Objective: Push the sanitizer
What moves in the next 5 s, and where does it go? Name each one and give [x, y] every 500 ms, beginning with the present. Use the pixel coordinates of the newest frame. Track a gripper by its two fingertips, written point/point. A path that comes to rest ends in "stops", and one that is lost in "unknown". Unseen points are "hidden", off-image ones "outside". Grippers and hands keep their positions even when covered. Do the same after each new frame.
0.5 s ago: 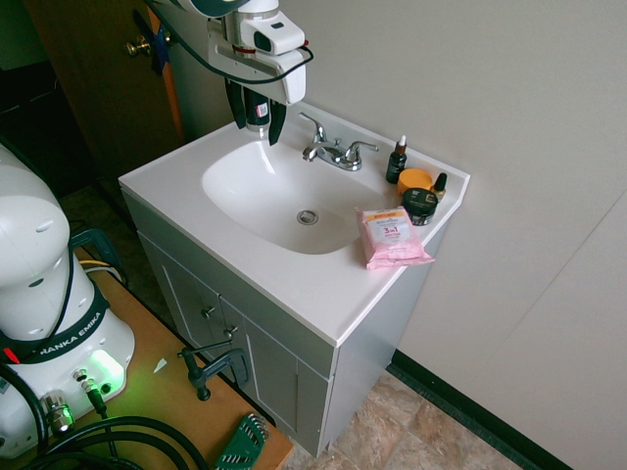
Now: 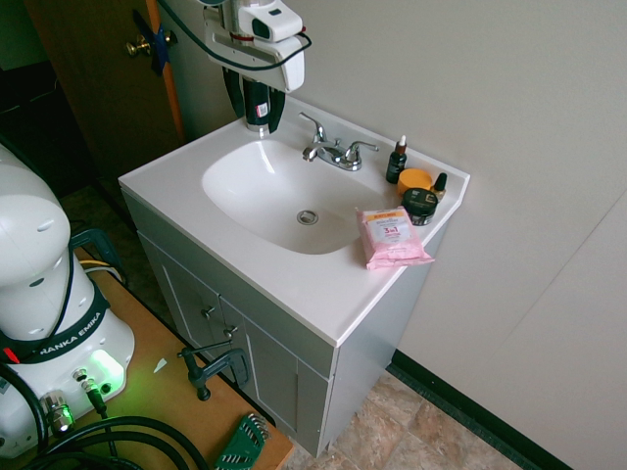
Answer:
gripper: [274, 131]/[244, 115] [277, 80]/[246, 67] [261, 43]/[231, 34] [250, 36]/[226, 29] [250, 37]/[238, 34] [252, 38]/[250, 38] [256, 45]/[256, 45] [256, 49]/[256, 49] [255, 52]/[255, 52] [269, 36]/[269, 36] [268, 70]/[262, 67]

